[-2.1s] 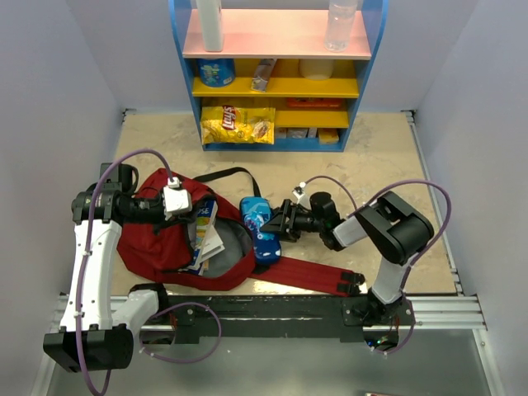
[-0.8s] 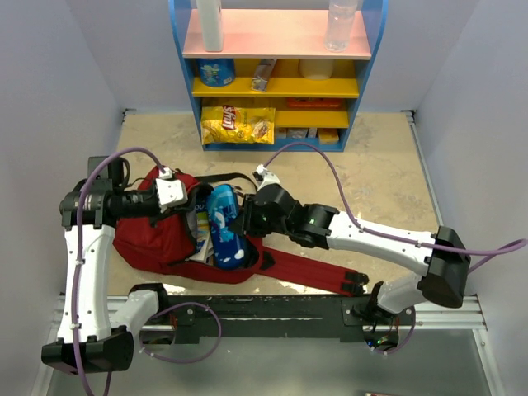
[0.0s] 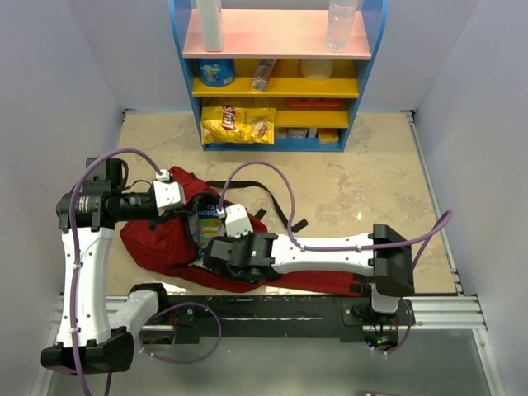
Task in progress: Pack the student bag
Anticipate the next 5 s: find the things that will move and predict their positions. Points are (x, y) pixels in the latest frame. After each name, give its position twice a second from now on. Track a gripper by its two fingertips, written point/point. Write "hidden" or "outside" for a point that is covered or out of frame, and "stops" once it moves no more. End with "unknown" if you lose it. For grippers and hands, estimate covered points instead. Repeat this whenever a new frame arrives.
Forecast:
red backpack: (191, 234) (191, 236) (193, 236) (193, 236) (193, 236) (191, 236) (196, 233) (208, 239) (214, 243) stops
blue pencil case: hidden (236, 252) (237, 252) (237, 251) (237, 250) (232, 254) (233, 240) (241, 247) (245, 254) stops
blue and yellow paperback book: (207, 232) (204, 234) (204, 234) (204, 234) (204, 234) (203, 235) (205, 232) (217, 240) (224, 245) hidden hidden
robot's left gripper: (191, 209)/(191, 209) (192, 209)/(192, 209) (192, 209)/(192, 209) (191, 209)/(191, 209) (190, 209)/(190, 209) (190, 209)/(190, 209) (190, 206)/(190, 206) (198, 209)/(198, 209) (232, 210)/(227, 244) (196, 180)/(207, 213) (183, 197)/(196, 224)
robot's right gripper: (243, 251)/(249, 249) (227, 260)/(244, 251) (236, 228)/(263, 221) (257, 250)/(276, 243) (250, 253)/(266, 248) (243, 260)/(258, 254) (253, 233)/(253, 233) (265, 245)/(281, 241) (269, 227)/(294, 224) (269, 253)/(294, 244) (250, 261)/(273, 244)

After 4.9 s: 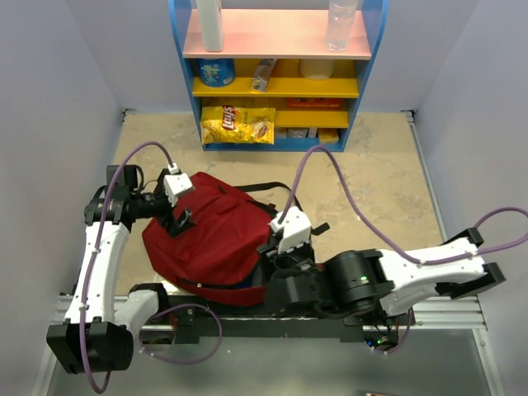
robot's left gripper: (183, 195)/(196, 222) (178, 191)/(193, 217) (174, 187)/(190, 211) (176, 187)/(191, 213) (177, 188)/(191, 214) (177, 189)/(191, 215) (177, 193)/(190, 220) (178, 201)/(189, 229) (178, 202)/(188, 230) (178, 202)/(188, 230) (183, 206)/(189, 237)
robot's right gripper: (260, 255)/(282, 244) (188, 288)/(202, 268) (180, 296)/(188, 280) (185, 285)/(190, 277) (186, 279)/(187, 278) (186, 279)/(186, 279) (199, 278)/(199, 278) (192, 280)/(196, 276) (191, 279)/(193, 276) (196, 276)/(196, 276) (221, 264)/(221, 264)

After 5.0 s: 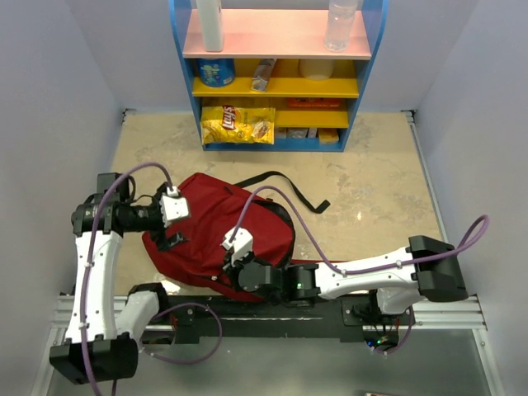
red backpack: (218, 238) (219, 237) (223, 235) (224, 224) (224, 207) (224, 200) (224, 199) stops
robot's left gripper: (183, 206)/(189, 238) (214, 237)/(207, 269) (215, 258)/(211, 269) (216, 244)/(216, 244) (203, 206)/(204, 215) (205, 213)/(205, 229) (207, 230)/(207, 231) (203, 230)/(203, 231) (197, 230)/(197, 230) (191, 214)/(191, 226) (239, 224)/(235, 245)
robot's right gripper: (221, 264)/(221, 264) (227, 258)/(227, 258) (232, 251)/(232, 251) (238, 238)/(238, 238) (228, 224)/(228, 224) (220, 220)/(220, 220) (220, 217)/(220, 217) (238, 223)/(238, 223) (265, 218)/(265, 218) (268, 213)/(268, 213) (260, 214)/(260, 214)

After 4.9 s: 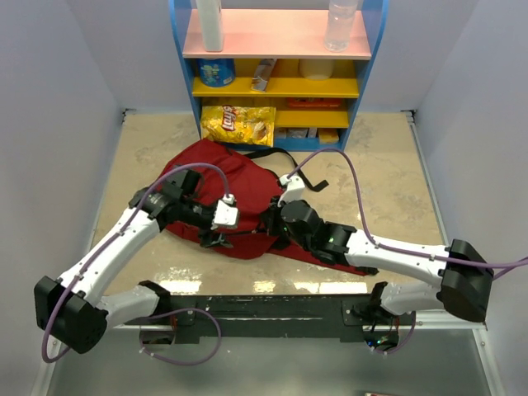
red backpack: (220, 200) (218, 200) (218, 200) (218, 204) (217, 207) (217, 207) (216, 207) (216, 207) (217, 212) (221, 219) (221, 221)
yellow Lay's chips bag: (238, 125) (238, 125) (238, 125) (238, 125) (238, 125) (238, 125) (238, 125) (238, 125) (238, 125) (236, 131) (233, 145)
robot's left gripper: (237, 221)/(233, 244) (244, 231)/(244, 236) (244, 235)/(244, 235) (231, 250)/(231, 250) (213, 259)/(213, 259) (235, 224)/(233, 243) (262, 216)/(269, 242) (264, 229)/(265, 230) (266, 244)/(266, 244) (258, 262)/(258, 262) (254, 267)/(254, 267)
robot's right gripper: (260, 214)/(260, 214) (261, 217)/(261, 217) (270, 218)/(270, 218) (283, 211)/(283, 211) (278, 193)/(278, 193) (275, 190)/(275, 190) (271, 199)/(271, 199) (275, 199)/(275, 199) (277, 198)/(277, 198) (282, 199)/(282, 199) (262, 194)/(262, 194)

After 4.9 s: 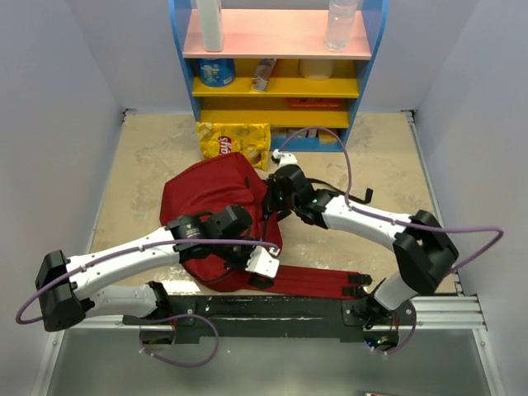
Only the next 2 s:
robot's left gripper: (256, 265)/(256, 265) (254, 266)/(254, 267) (270, 171)/(273, 197) (193, 166)/(203, 184) (196, 177)/(203, 194)
robot's right gripper: (266, 198)/(266, 198) (260, 182)/(260, 182) (261, 167)/(288, 168) (249, 225)/(275, 222) (283, 227)/(284, 227)

